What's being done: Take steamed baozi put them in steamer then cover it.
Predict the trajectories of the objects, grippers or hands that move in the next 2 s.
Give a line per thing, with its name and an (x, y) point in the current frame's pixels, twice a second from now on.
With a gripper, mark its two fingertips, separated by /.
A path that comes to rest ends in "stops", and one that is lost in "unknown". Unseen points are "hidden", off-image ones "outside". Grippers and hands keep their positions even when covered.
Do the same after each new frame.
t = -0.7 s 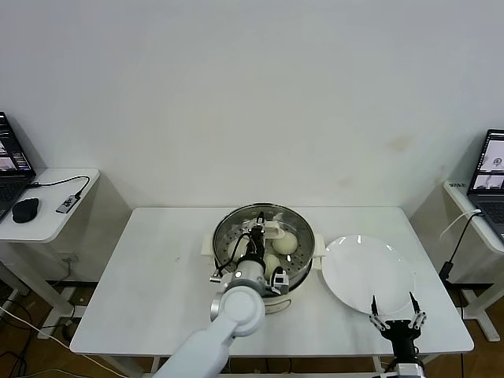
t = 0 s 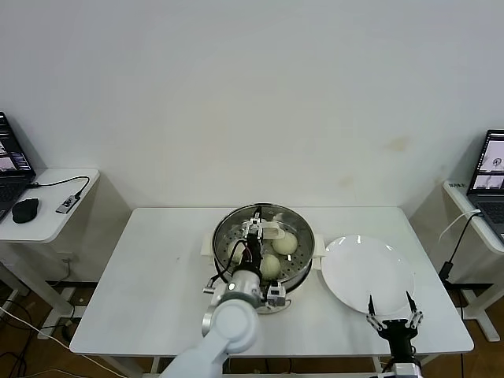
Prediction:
robot's left gripper: (261, 205)/(263, 223) (240, 217)/(251, 241) (173, 253)/(207, 269) (144, 301)/(179, 304) (138, 319)/(172, 319)
robot's right gripper: (406, 292)/(372, 294) (404, 292)/(369, 295) (393, 291)/(359, 296) (380, 310)/(347, 317) (367, 321)/(335, 328)

